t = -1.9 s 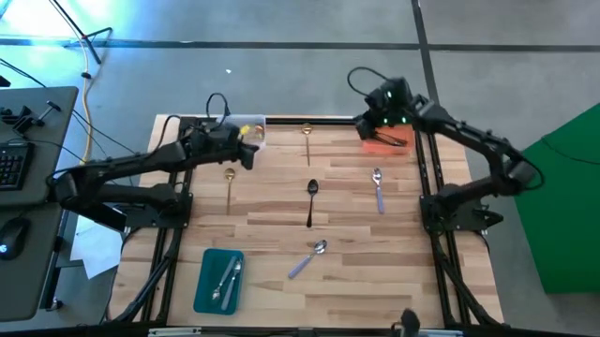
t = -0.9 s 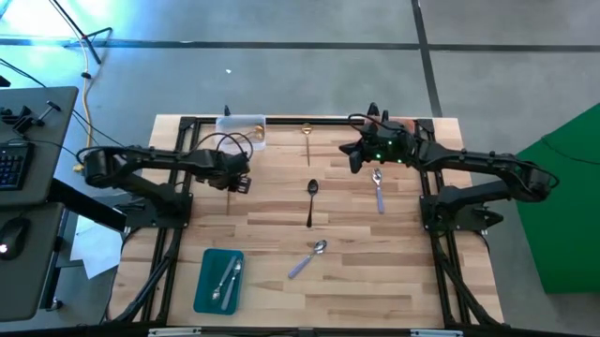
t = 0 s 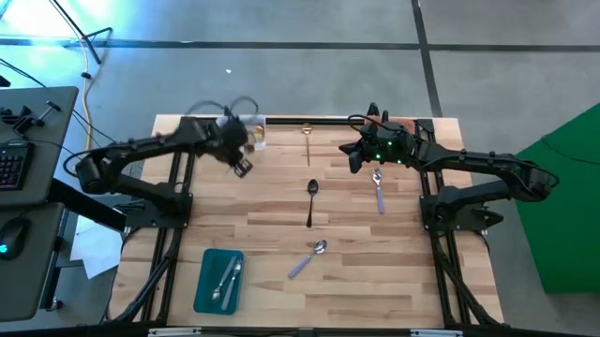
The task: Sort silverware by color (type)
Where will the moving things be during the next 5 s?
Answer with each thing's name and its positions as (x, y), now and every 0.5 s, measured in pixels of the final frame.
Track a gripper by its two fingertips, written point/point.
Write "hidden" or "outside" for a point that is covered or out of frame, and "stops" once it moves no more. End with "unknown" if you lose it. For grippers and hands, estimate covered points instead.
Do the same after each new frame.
gold spoon: (233, 157) (237, 149) (240, 140) (242, 138) (243, 138) hidden hidden hidden hidden hidden hidden
silver spoon with lavender handle: (379, 190) (379, 190) (379, 190) (379, 190) (379, 190) (378, 190) (373, 189) (360, 177) (341, 159) (325, 145) (325, 145)
robot's left gripper: (239, 158)/(240, 158) (245, 124)/(245, 124) (249, 131)/(249, 131) (245, 125)/(248, 129) (266, 132)/(267, 133) (280, 154)/(280, 154) (288, 160)/(288, 160) (290, 160)/(290, 160) (308, 159)/(308, 162) (323, 159)/(323, 163) (330, 162)/(330, 163)
robot's right gripper: (339, 147)/(339, 147) (339, 147)/(339, 147) (339, 147)/(339, 147) (343, 159)/(344, 159) (378, 184)/(385, 182) (379, 188)/(386, 187) (374, 193)/(375, 192) (348, 175)/(349, 175) (324, 145)/(324, 144) stops

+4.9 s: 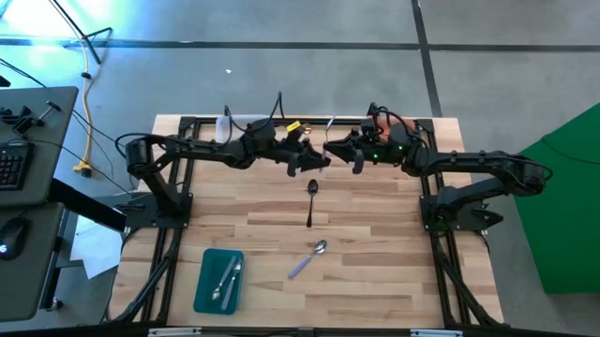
silver spoon with lavender handle: (325, 145) (323, 145) (288, 172) (250, 219) (228, 262) (224, 277) (223, 283) (223, 287) stops
robot's left gripper: (331, 162)/(330, 165) (326, 162)/(325, 163) (295, 179)/(295, 180) (243, 237)/(245, 238) (218, 283)/(221, 284) (218, 294)/(220, 295) (218, 296)/(222, 297) (206, 291)/(213, 297) (228, 230)/(228, 230) (257, 202)/(257, 202) (274, 172)/(274, 172)
robot's right gripper: (324, 145)/(324, 144) (325, 143)/(325, 141) (325, 126)/(326, 120) (330, 112)/(330, 111) (330, 114)/(331, 114) (331, 115)/(331, 115) (331, 115)/(331, 115) (334, 109)/(334, 109) (336, 114)/(336, 114) (335, 123)/(335, 123) (335, 146)/(335, 146)

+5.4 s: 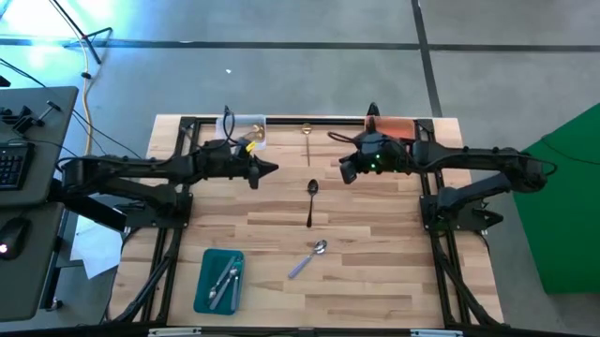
black spoon: (311, 201) (311, 201) (311, 201) (311, 201) (311, 201) (311, 201) (311, 201) (323, 194) (336, 187) (358, 164) (381, 140)
robot's right gripper: (340, 160)/(340, 160) (333, 178)/(336, 176) (324, 192)/(333, 189) (318, 197)/(328, 194) (317, 194)/(327, 191) (315, 196)/(324, 195) (312, 199)/(322, 197) (319, 198)/(322, 197) (331, 185)/(331, 185) (378, 128)/(378, 128) (387, 126)/(387, 125)

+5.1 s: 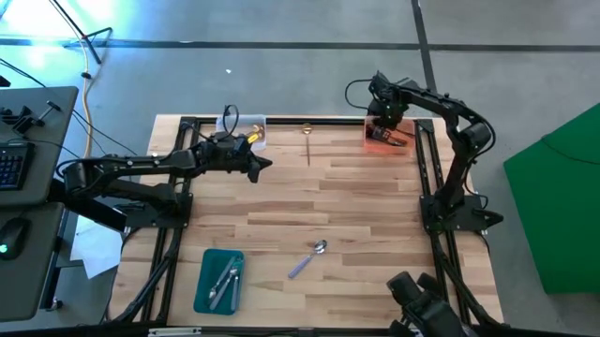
gold spoon: (307, 141) (307, 141) (307, 141) (308, 141) (308, 140) (309, 140) (294, 123) (267, 95) (260, 95) (258, 92) (251, 109)
robot's left gripper: (272, 162)/(272, 162) (268, 153)/(268, 153) (268, 153)/(268, 153) (268, 153)/(268, 153) (268, 153)/(268, 153) (268, 153)/(268, 153) (271, 147)/(272, 148) (270, 124)/(274, 127) (265, 117)/(269, 119) (264, 112)/(264, 112) (230, 131)/(230, 131)
robot's right gripper: (389, 127)/(389, 126) (373, 123)/(379, 118) (320, 127)/(329, 124) (308, 138)/(319, 136) (304, 139)/(312, 137) (310, 141)/(310, 141) (296, 119)/(296, 119) (268, 91)/(268, 91) (259, 95)/(259, 95) (258, 97)/(259, 97) (297, 83)/(300, 80)

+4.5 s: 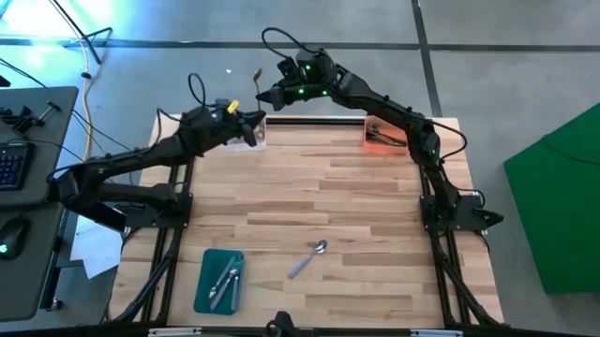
gold spoon: (258, 92) (251, 109) (244, 126) (244, 133) stops
silver spoon with lavender handle: (308, 259) (308, 259) (308, 259) (308, 259) (308, 259) (308, 259) (308, 259) (303, 259) (289, 259) (282, 260) (279, 261)
robot's left gripper: (264, 112)/(264, 112) (230, 131)/(230, 131) (227, 136)/(227, 136) (230, 134)/(232, 138) (253, 159)/(255, 162) (285, 235)/(286, 236) (306, 254)/(312, 259) (305, 256)/(310, 262) (289, 254)/(289, 254) (268, 255)/(270, 256) (282, 249)/(290, 251)
robot's right gripper: (258, 97)/(259, 97) (297, 83)/(300, 80) (340, 62)/(340, 62) (334, 95)/(335, 93) (328, 132)/(328, 132) (351, 154)/(351, 154) (357, 155)/(357, 155) (361, 157)/(361, 157) (373, 152)/(373, 152) (383, 151)/(383, 151) (380, 146)/(380, 146)

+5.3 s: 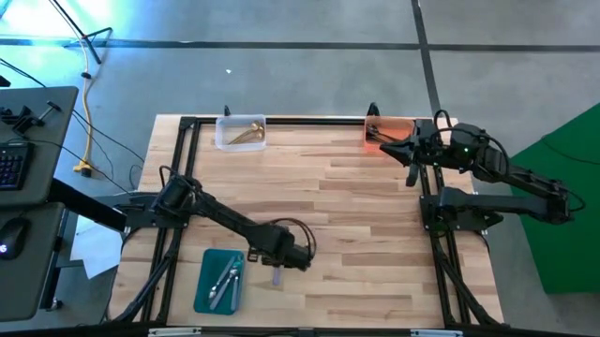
silver spoon with lavender handle: (277, 261) (281, 259) (283, 259) (236, 284) (218, 277) (222, 275) stops
robot's left gripper: (278, 259)/(286, 260) (279, 257)/(284, 258) (285, 255)/(286, 256) (241, 278)/(243, 278) (226, 275)/(228, 276) (225, 269)/(232, 273) (251, 226)/(252, 228) (289, 182)/(289, 182) (272, 168)/(272, 168) (245, 163)/(245, 163) (235, 157)/(235, 157)
robot's right gripper: (380, 146)/(380, 146) (383, 146)/(383, 146) (386, 145)/(386, 145) (387, 145)/(387, 145) (387, 145)/(387, 145) (387, 142)/(387, 142) (383, 145)/(383, 145) (355, 145)/(355, 145) (353, 159)/(353, 159) (375, 164)/(375, 164) (383, 164)/(383, 164)

